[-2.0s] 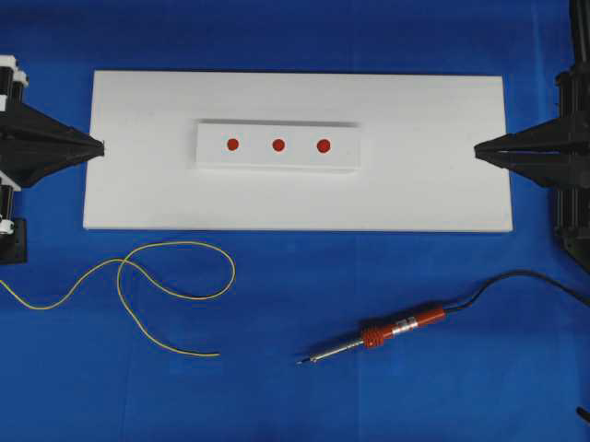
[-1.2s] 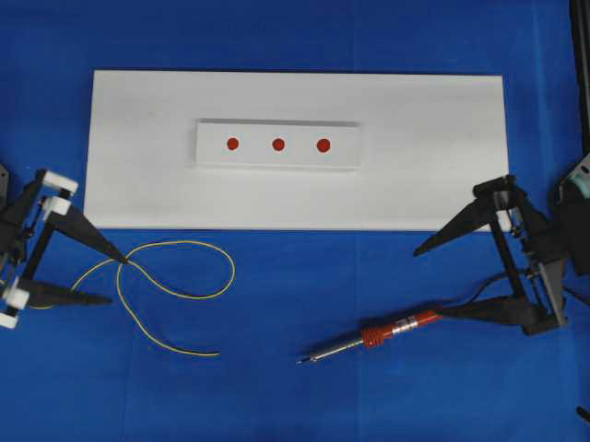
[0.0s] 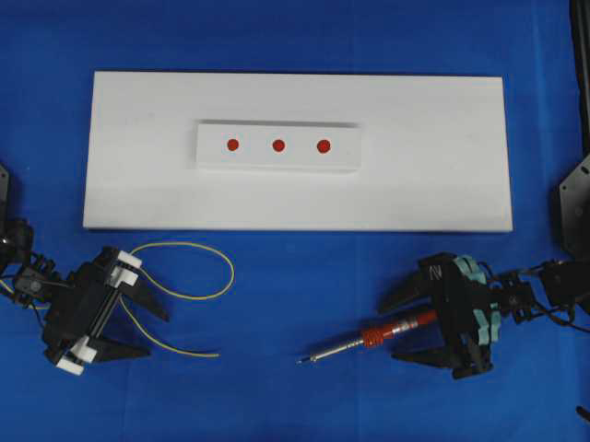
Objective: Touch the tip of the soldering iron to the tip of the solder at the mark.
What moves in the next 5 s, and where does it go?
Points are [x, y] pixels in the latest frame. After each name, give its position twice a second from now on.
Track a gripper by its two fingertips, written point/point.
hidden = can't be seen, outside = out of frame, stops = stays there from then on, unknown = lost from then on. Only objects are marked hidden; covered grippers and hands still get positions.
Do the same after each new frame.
yellow solder wire: [136, 291] [135, 290] [136, 291] [132, 273] [128, 246] [125, 225] [126, 216] stops
red-handled soldering iron: [380, 334] [377, 324] [387, 327] [382, 286] [371, 219] [370, 158] [359, 132] [348, 130] [346, 129] [343, 132] [315, 144]
robot's left gripper: [162, 323]/[141, 360] [159, 341]/[156, 346] [159, 345]/[156, 351] [152, 312]/[150, 318] [175, 244]/[175, 250] [172, 180]/[174, 185] [183, 176]/[184, 181] [188, 172]/[190, 176] stops
robot's right gripper: [398, 355]/[388, 308] [398, 328]/[397, 320] [406, 327]/[404, 320] [408, 311]/[406, 303] [390, 240]/[390, 232] [387, 148]/[389, 141] [372, 143]/[374, 136] [359, 140]/[361, 132] [359, 139]/[361, 132] [356, 142]/[358, 135] [327, 154]/[329, 147]

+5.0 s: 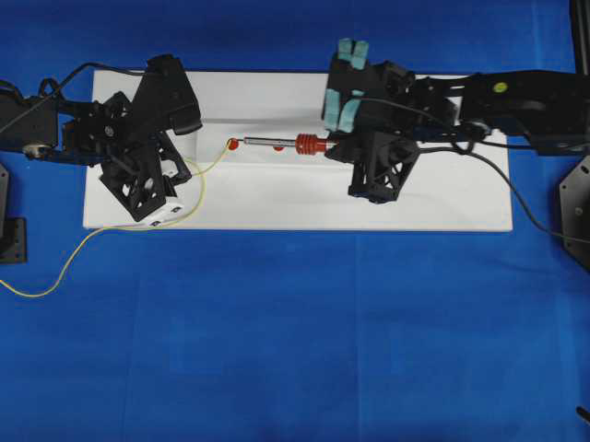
yellow solder wire: [127, 214] [127, 214] [127, 214] [127, 215] [127, 215] [127, 215] [127, 215] [121, 213] [115, 212] [116, 212] [125, 211]
red-handled soldering iron: [314, 145] [310, 150] [310, 150] [310, 149] [310, 149] [310, 149] [310, 149] [310, 149] [321, 144] [350, 132] [360, 131]
robot's left gripper: [192, 172]/[194, 177] [192, 172]/[194, 177] [193, 175]/[195, 180] [195, 177]/[197, 182] [195, 177]/[197, 182] [195, 177]/[197, 182] [195, 176]/[196, 181] [161, 166]/[163, 171] [149, 164]/[151, 169] [150, 165]/[151, 171] [198, 170]/[199, 176]
robot's right gripper: [326, 154]/[328, 147] [322, 159]/[324, 152] [322, 159]/[324, 151] [322, 158]/[324, 151] [322, 158]/[324, 151] [322, 158]/[324, 151] [322, 158]/[324, 151] [322, 158]/[324, 151] [323, 154]/[325, 147] [367, 142]/[369, 134] [376, 142]/[378, 135]

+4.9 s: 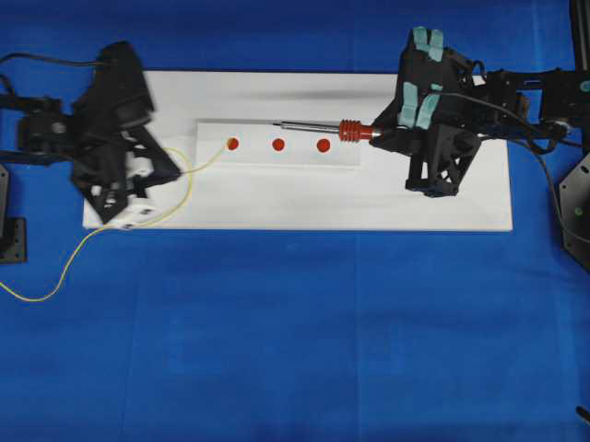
yellow solder wire: [122, 211] [140, 210] stops
red-handled soldering iron: [358, 132] [370, 128] [371, 129] [373, 131] [366, 143] [362, 150] stops
robot's left gripper: [186, 169]/[187, 174] [248, 180]/[250, 185] [244, 175]/[246, 180] stops
robot's right gripper: [373, 142]/[375, 134] [384, 139]/[386, 131] [386, 140]/[388, 132] [388, 143]/[389, 135] [380, 161]/[381, 154] [375, 160]/[376, 153] stops

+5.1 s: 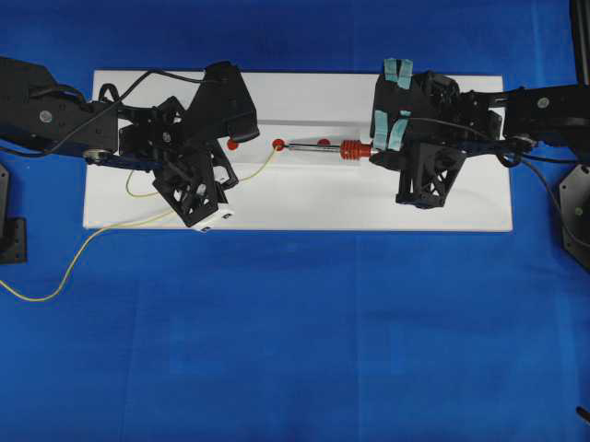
yellow solder wire: [138, 209] [138, 209] [136, 208] [127, 207] [127, 207] [129, 207] [148, 208] [159, 210] stops
red-handled soldering iron: [358, 150] [358, 150] [358, 150] [357, 149] [403, 144] [419, 145] [419, 146] [419, 146] [418, 148] [403, 154] [403, 154]
robot's left gripper: [240, 177]/[242, 182] [240, 177]/[242, 182] [234, 173]/[236, 178] [214, 168]/[215, 173] [213, 168]/[215, 173] [216, 167]/[218, 173] [275, 170]/[277, 176] [291, 179]/[293, 184] stops
robot's right gripper: [372, 160]/[373, 153] [372, 160]/[374, 153] [372, 160]/[374, 153] [371, 159]/[373, 152] [420, 155]/[421, 147] [434, 156]/[436, 149] [434, 156]/[436, 149] [435, 156]/[436, 149] [433, 160]/[434, 152] [417, 164]/[419, 157] [418, 165]/[419, 158]

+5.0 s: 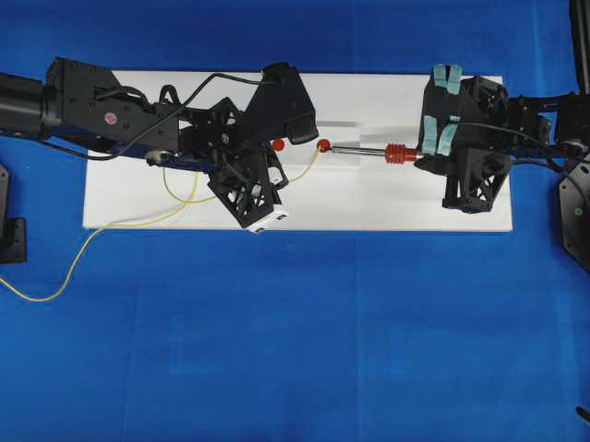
yellow solder wire: [159, 210] [159, 210] [159, 210] [159, 210] [159, 210] [159, 210] [159, 211] [146, 211] [133, 212] [131, 213] [129, 215]
red-handled soldering iron: [403, 154] [403, 153] [404, 152] [404, 152] [404, 152] [404, 152] [404, 152] [404, 152] [410, 150] [425, 146] [441, 142]
robot's left gripper: [291, 179]/[293, 184] [291, 178]/[293, 183] [291, 179]/[293, 184] [291, 179]/[293, 184] [291, 180]/[293, 185] [291, 180]/[293, 185] [291, 180]/[293, 185] [263, 172]/[265, 178] [226, 173]/[228, 178] [222, 178]/[223, 183] [220, 179]/[221, 185]
robot's right gripper: [418, 165]/[419, 158] [418, 164]/[419, 156] [418, 162]/[419, 155] [418, 162]/[419, 155] [418, 162]/[419, 155] [418, 162]/[419, 155] [418, 162]/[419, 155] [418, 162]/[420, 155] [418, 162]/[420, 155] [442, 153]/[444, 146] [459, 153]/[460, 145]

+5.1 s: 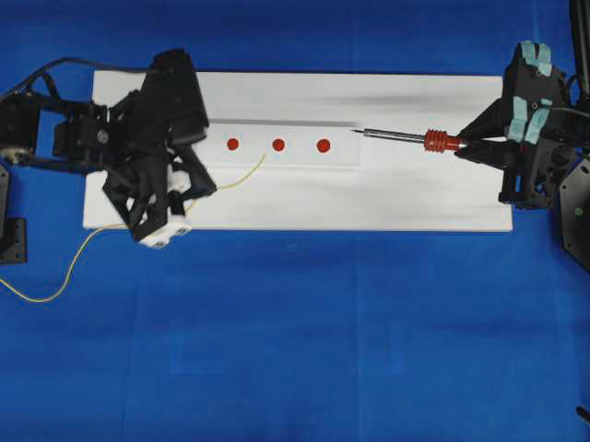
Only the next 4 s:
yellow solder wire: [129, 215] [131, 268] [134, 298] stops
red-handled soldering iron: [443, 142] [441, 231] [424, 295] [401, 315] stops
robot's left gripper: [217, 184]/[219, 190] [191, 283]/[191, 290] [189, 350]/[187, 356] [196, 357]/[195, 363] [196, 335]/[186, 379] [167, 313]/[153, 369] [142, 229]/[124, 290] [83, 175]/[67, 236] [68, 169]/[54, 229]
robot's right gripper: [458, 154]/[460, 147] [459, 239]/[458, 231] [443, 306]/[441, 298] [416, 321]/[414, 313] [419, 343]/[408, 306] [421, 333]/[404, 272] [465, 228]/[458, 158] [495, 204]/[495, 140] [479, 214]/[478, 155]

